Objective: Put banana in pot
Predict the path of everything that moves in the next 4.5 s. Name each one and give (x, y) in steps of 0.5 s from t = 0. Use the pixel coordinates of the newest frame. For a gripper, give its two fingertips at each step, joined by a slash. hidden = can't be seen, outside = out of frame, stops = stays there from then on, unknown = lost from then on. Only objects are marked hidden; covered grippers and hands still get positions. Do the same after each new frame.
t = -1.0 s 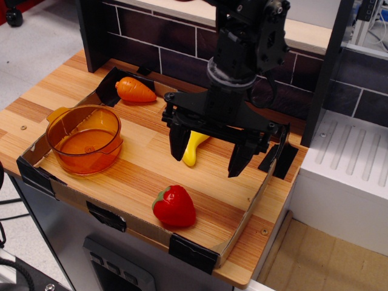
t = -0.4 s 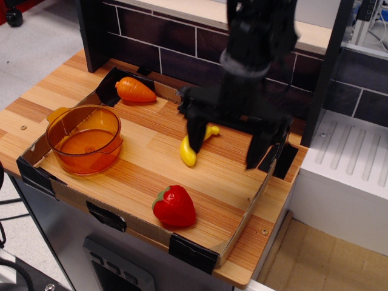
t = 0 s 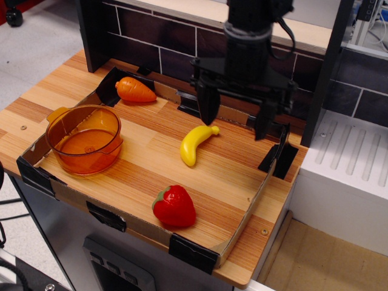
yellow toy banana: (195, 142) (195, 142) (195, 142) (197, 144) (195, 143) (179, 103) (118, 89) (90, 117) (74, 135) (83, 144)
black robot gripper: (208, 125)/(258, 140) (179, 123)/(222, 139) (172, 132)/(208, 146) (184, 142)/(207, 151) (184, 144)/(205, 152) (165, 103)/(188, 110) (105, 89)/(130, 96) (80, 114)/(105, 122) (61, 120)/(99, 136) (76, 100)/(119, 111)

